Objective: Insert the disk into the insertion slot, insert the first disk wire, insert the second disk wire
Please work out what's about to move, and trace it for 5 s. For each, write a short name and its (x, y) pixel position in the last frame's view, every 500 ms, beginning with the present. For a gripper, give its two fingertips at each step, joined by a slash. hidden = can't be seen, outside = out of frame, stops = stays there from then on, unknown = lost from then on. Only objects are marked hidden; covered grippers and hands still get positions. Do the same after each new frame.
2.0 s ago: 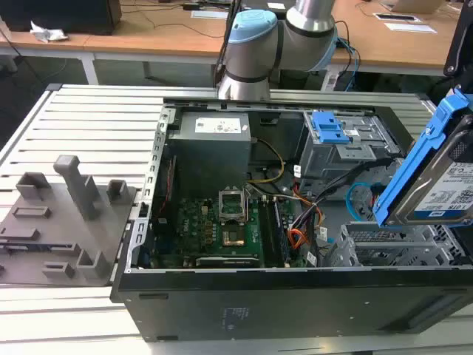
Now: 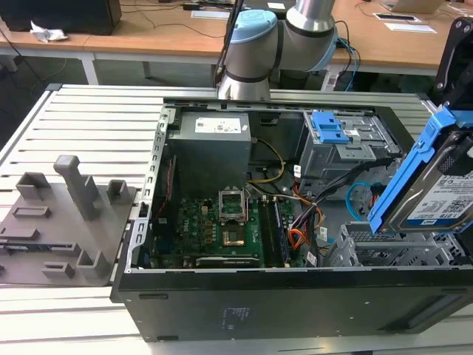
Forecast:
hard disk in blue caddy: (447, 177) (445, 180) (444, 183) (443, 184) (441, 187) (440, 188) (439, 190) (437, 191) (436, 193) (433, 191) (430, 188)
gripper: (431, 149)/(446, 170) (429, 152)/(443, 172) (427, 155)/(441, 175) (425, 156)/(440, 177) (424, 159)/(438, 179) (423, 160)/(437, 181) (421, 162)/(435, 182) (420, 164)/(434, 184) (418, 166)/(432, 186) (416, 169)/(429, 189) (410, 163)/(422, 182)

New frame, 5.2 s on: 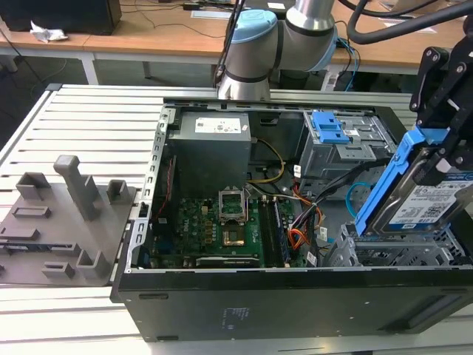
hard disk in blue caddy: (429, 186) (425, 190) (421, 193) (417, 197) (413, 200) (410, 203) (408, 206) (405, 209) (400, 216) (392, 230) (385, 244)
gripper: (408, 161)/(419, 180) (402, 164)/(414, 183) (399, 167)/(411, 186) (395, 173)/(406, 192) (392, 177)/(403, 196) (391, 180)/(401, 199) (388, 184)/(398, 202) (386, 187)/(396, 205) (385, 189)/(394, 208) stops

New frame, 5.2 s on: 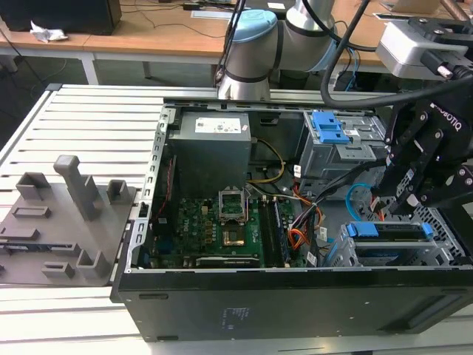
gripper: (384, 187)/(396, 210) (388, 196)/(390, 201) (388, 196)/(390, 201) (394, 196)/(397, 201) (400, 196)/(402, 201) (398, 199)/(400, 204) (394, 206)/(396, 211) (392, 211)/(394, 216) (397, 210)/(400, 215) stops

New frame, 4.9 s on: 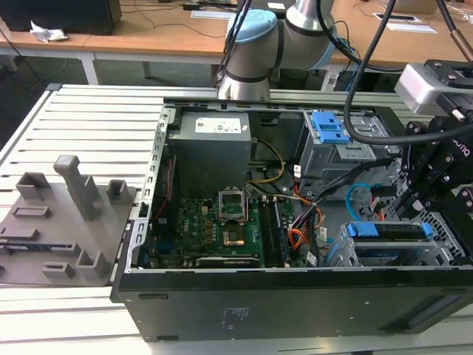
gripper: (400, 209)/(402, 214) (400, 209)/(402, 214) (399, 209)/(403, 215) (397, 203)/(406, 221) (399, 200)/(411, 222) (399, 193)/(410, 214) (392, 181)/(403, 200) (387, 174)/(397, 192) (381, 181)/(390, 199) (380, 182)/(389, 200) (381, 187)/(387, 197)

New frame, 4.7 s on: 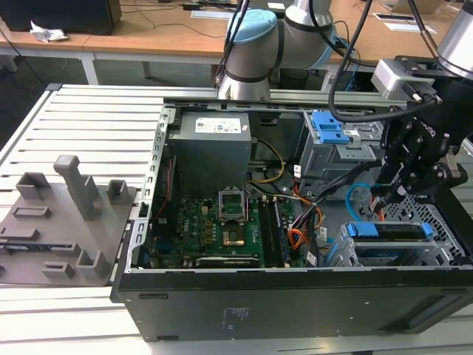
red and orange power wire with black plug: (378, 203) (377, 203) (376, 203) (377, 204) (379, 204) (380, 204) (382, 205) (382, 207) (384, 208) (386, 211) (387, 213)
gripper: (380, 182)/(389, 200) (382, 189)/(386, 195) (383, 190)/(385, 194) (384, 190)/(386, 194) (389, 190)/(391, 194) (390, 191)/(392, 195) (392, 194)/(394, 199) (393, 198)/(396, 202) (395, 201)/(398, 206) (398, 206)/(400, 210) (400, 213)/(402, 218)

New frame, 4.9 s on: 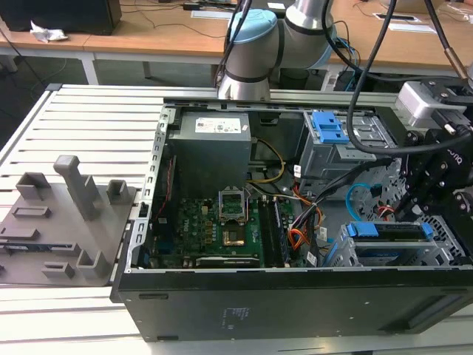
gripper: (400, 211)/(402, 216) (401, 216)/(403, 221) (401, 218)/(404, 223) (401, 219)/(404, 224) (402, 219)/(405, 224) (402, 222)/(405, 227) (402, 222)/(404, 227) (400, 220)/(405, 230) (404, 215)/(410, 225) (411, 207)/(416, 217) (412, 209)/(416, 216)

